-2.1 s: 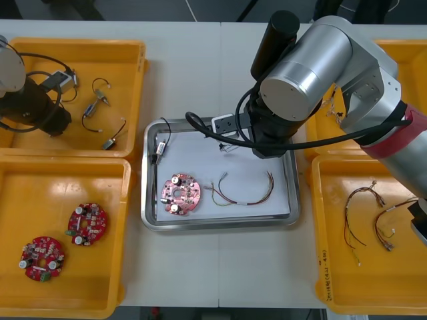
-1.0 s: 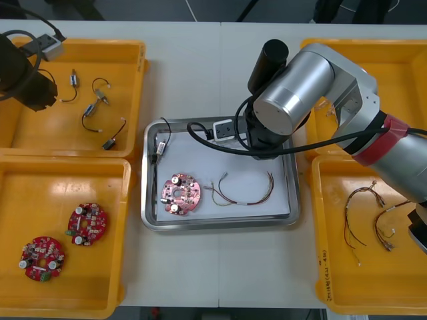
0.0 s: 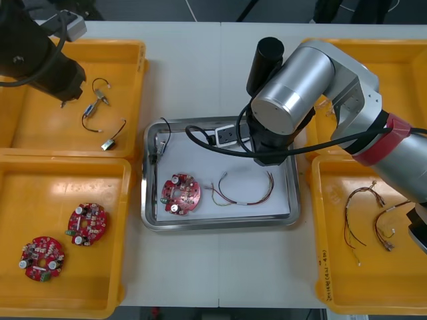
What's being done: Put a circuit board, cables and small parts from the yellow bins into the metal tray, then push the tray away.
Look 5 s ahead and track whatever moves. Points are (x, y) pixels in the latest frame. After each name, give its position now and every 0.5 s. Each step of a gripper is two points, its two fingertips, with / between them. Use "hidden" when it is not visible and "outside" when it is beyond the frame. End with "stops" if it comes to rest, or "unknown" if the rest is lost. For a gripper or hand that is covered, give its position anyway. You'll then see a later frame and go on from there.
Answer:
robot's left gripper: (77, 97)/(70, 94) (99, 96)/(91, 94) (115, 102)/(107, 101) (148, 117)/(140, 116) (181, 137)/(174, 136) (189, 147)/(182, 145) (187, 155)/(180, 153) (190, 155)/(175, 152) (192, 154)/(172, 150) (189, 144)/(167, 141) (160, 120)/(136, 120)
robot's right gripper: (260, 159)/(256, 139) (280, 152)/(277, 130) (285, 118)/(291, 94) (339, 106)/(352, 86) (394, 110)/(413, 93) outside (420, 155)/outside (400, 174)/(425, 175) (401, 184)/(426, 186) (404, 187)/outside (404, 187)/outside

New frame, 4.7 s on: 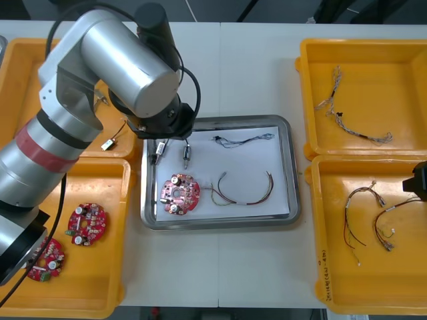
robot's left gripper: (182, 134)/(160, 132) (144, 107)/(120, 108) (106, 95)/(82, 100) (44, 112)/(18, 114) (5, 139)/outside (5, 171)/outside (3, 169)/outside (7, 166)/outside (9, 165)/outside (19, 171)/outside (20, 176)/outside
robot's right gripper: (404, 187)/outside (404, 187)/outside (400, 183)/(426, 184) (364, 181)/(385, 173) (307, 175)/(324, 157) (265, 199)/(275, 176) (253, 209)/(256, 184) (220, 222)/(223, 198) (220, 232)/(220, 209) (220, 238)/(220, 215) (223, 234)/(222, 212)

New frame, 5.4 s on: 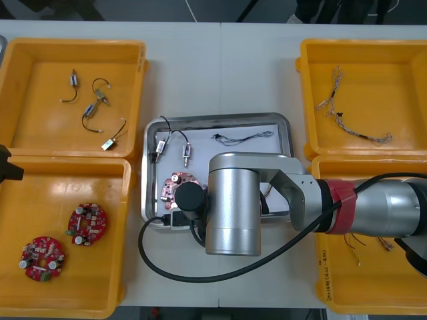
metal tray: (220, 171) (220, 165) (221, 154) (223, 139) (223, 124) (223, 112) (221, 100) (218, 89) (219, 78) (219, 69) (220, 66)
round red circuit board: (181, 192) (180, 186) (182, 175) (184, 159) (184, 143) (183, 128) (181, 115) (179, 107) (182, 97) (184, 87) (185, 84)
red, black and yellow cable: (240, 189) (239, 184) (240, 173) (242, 157) (242, 143) (241, 130) (239, 118) (236, 107) (237, 96) (238, 87) (238, 84)
grey twisted cable: (242, 138) (242, 134) (243, 126) (245, 113) hidden hidden hidden hidden (242, 55) (244, 49) (244, 46)
small silver solenoid with black wire: (161, 142) (161, 137) (164, 127) (168, 113) (171, 99) (173, 87) (173, 75) (168, 67) (170, 56) (172, 46) (172, 43)
small silver solenoid with black wire: (185, 147) (185, 142) (187, 132) (190, 118) (192, 104) (192, 91) (192, 79) (188, 71) (189, 61) (192, 52) (192, 48)
robot's right gripper: (223, 225)/(223, 219) (222, 221)/(222, 214) (223, 209)/(223, 202) (224, 191)/(224, 185) (225, 173)/(225, 167) (224, 159)/(225, 153) (220, 145)/(221, 140) (218, 131)/(218, 127) (217, 121)/(218, 117) (219, 111)/(219, 107) (220, 108)/(220, 103)

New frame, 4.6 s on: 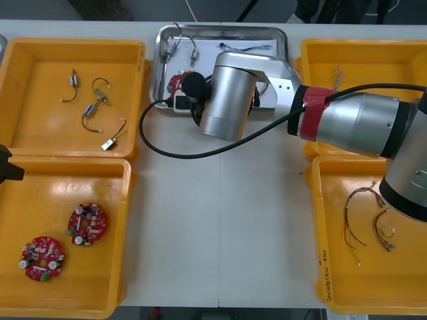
robot's right gripper: (219, 110)/(219, 106) (220, 108)/(220, 103) (221, 115)/(221, 95) (222, 124)/(224, 102) (231, 133)/(240, 110) (236, 125)/(257, 111) (296, 128)/(320, 121) (365, 139)/(391, 140) (408, 164)/outside (401, 176)/(426, 179) (399, 178)/(424, 182)

